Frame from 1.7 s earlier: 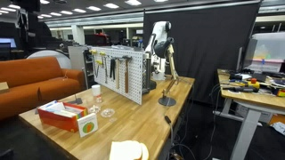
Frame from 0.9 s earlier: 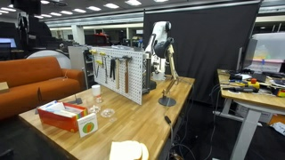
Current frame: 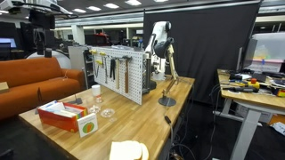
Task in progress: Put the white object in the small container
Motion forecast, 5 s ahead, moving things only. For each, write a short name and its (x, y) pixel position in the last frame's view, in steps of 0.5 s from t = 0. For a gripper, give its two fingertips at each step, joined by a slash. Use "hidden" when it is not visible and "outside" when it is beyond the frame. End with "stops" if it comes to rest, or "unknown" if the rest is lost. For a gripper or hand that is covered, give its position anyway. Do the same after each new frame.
gripper: (48, 58)/(40, 55) (48, 58)/(40, 55) (54, 67)/(44, 64) (65, 72)/(55, 70) (66, 72)/(56, 69) (82, 75)/(72, 73) (88, 81)/(79, 80) (88, 81)/(79, 80) (92, 80)/(83, 79) (99, 86)/(91, 84) (100, 93)/(92, 91)

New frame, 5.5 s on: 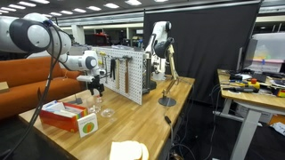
small white bottle with red label: (99, 99) (99, 98) (100, 98) (102, 92) (104, 81) (104, 76) (100, 76) (96, 81) (93, 87) (90, 94) (91, 100)
gripper: (101, 97)/(93, 95) (101, 101)/(95, 99) (102, 98)/(99, 98) (103, 93)/(100, 93) (106, 80)/(103, 79) (106, 76)/(103, 76) (102, 76)/(100, 76) (96, 82)/(94, 81) (86, 92)/(85, 91) (88, 97)/(87, 96) (92, 95)/(90, 94)

